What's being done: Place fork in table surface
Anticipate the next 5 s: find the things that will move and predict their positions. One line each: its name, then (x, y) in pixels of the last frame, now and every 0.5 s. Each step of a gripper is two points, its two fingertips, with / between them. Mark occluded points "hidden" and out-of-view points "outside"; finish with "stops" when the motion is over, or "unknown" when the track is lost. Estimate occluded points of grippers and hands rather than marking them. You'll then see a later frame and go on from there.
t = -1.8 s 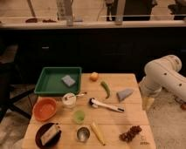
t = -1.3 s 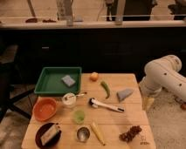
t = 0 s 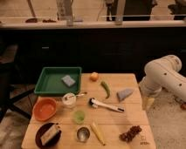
robot's right gripper: (144, 108)/(138, 87) (144, 108)/(138, 87) (135, 108)/(129, 86) (122, 107)/(115, 85) (113, 105)/(105, 85) (105, 104)/(97, 84) (103, 104)/(95, 85) (103, 104)/(94, 85) (94, 103)/(86, 84) (90, 104)/(82, 86) (83, 103)/(75, 86)

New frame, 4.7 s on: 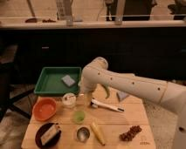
metal fork: (75, 96) (75, 96) (75, 96) (75, 96) (75, 96) (75, 96) (74, 97) (75, 94) (79, 91) (90, 90) (100, 96)
robot's right gripper: (86, 104)/(79, 86) (81, 103)/(73, 86) (80, 103)/(73, 87) (82, 104)/(75, 88) (83, 104)/(76, 89) (81, 99)/(79, 93) (80, 96)/(80, 95) (81, 94)/(80, 93) (87, 89)/(87, 88) (101, 88)/(100, 87) (110, 95)/(110, 93)

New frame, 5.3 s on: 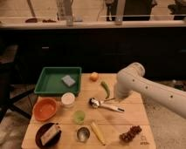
metal fork: (105, 101) (107, 106) (110, 110) (113, 115) (115, 117) stops
robot's right gripper: (115, 99)/(114, 98) (117, 103)/(117, 102) (119, 110)/(118, 109) (123, 113)/(123, 112) (126, 116)/(126, 115) (127, 117)/(127, 116) (127, 117)/(126, 115) (126, 116)/(126, 115) (126, 117)/(126, 115) (126, 116)/(126, 115) (128, 121)/(124, 111)

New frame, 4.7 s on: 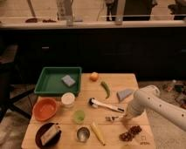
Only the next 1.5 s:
robot's right gripper: (127, 118)/(125, 114) (129, 124)/(123, 109) (130, 125)/(123, 107) (130, 126)/(123, 107)

